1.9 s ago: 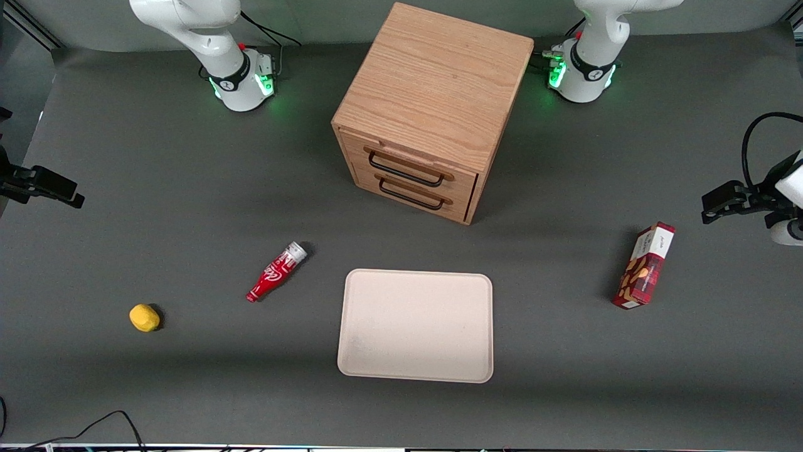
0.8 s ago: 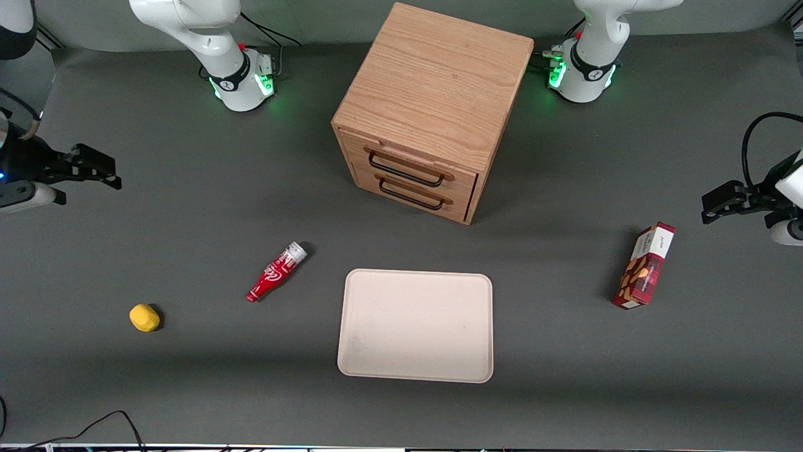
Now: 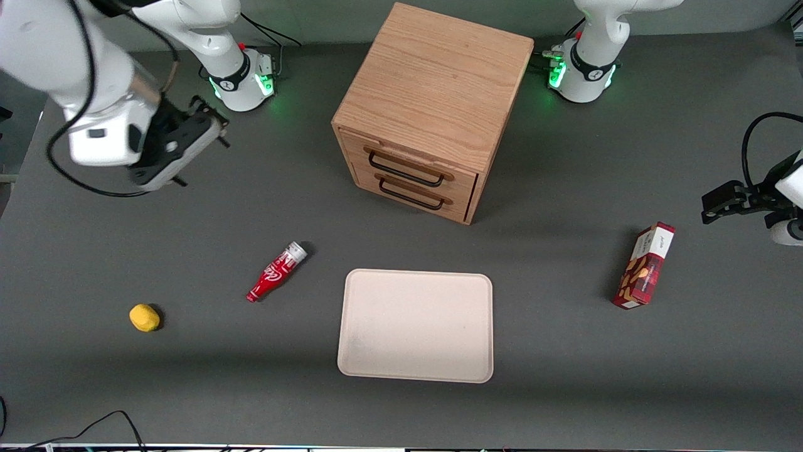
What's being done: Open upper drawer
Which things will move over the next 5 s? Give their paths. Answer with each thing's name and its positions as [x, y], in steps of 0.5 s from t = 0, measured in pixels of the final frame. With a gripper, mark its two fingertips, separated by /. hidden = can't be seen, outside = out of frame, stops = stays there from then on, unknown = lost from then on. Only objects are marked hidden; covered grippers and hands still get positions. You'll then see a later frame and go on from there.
gripper: [187, 180]/[226, 145] [269, 178]/[299, 139] [318, 187]/[342, 149] [353, 203]/[376, 166] [382, 198]/[403, 163] [385, 198]/[405, 164] [386, 201]/[406, 166] [386, 202]/[406, 167] stops

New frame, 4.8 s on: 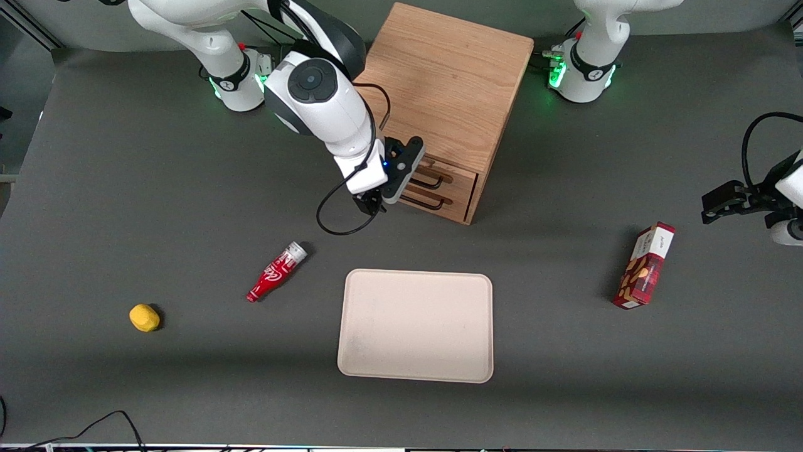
wooden upper drawer with black handle: [428, 121] [428, 122] [428, 122] [428, 122] [426, 124] [423, 131] [416, 146] [406, 166] [399, 180] [395, 188] [392, 195]
gripper: [384, 209]/[404, 175] [383, 209]/[402, 173] [392, 202]/[408, 165] [395, 205]/[412, 168] [391, 218]/[406, 182] [391, 222]/[406, 185] [373, 240]/[388, 204] [358, 262]/[374, 225] [345, 276]/[362, 239] [339, 285]/[356, 247] [337, 290]/[353, 252]

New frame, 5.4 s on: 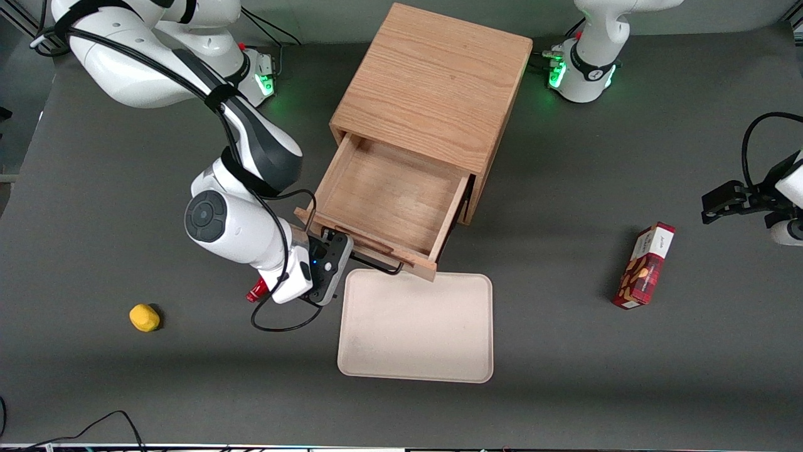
gripper: [334, 295]/[350, 256] [332, 298]/[349, 259] [330, 299]/[346, 260] [326, 296]/[345, 257] [331, 286]/[351, 248] [307, 273]/[328, 233] [164, 287]/[206, 254] [12, 253]/[73, 247] [11, 221]/[64, 225] [15, 220]/[68, 224] [20, 219]/[72, 221]

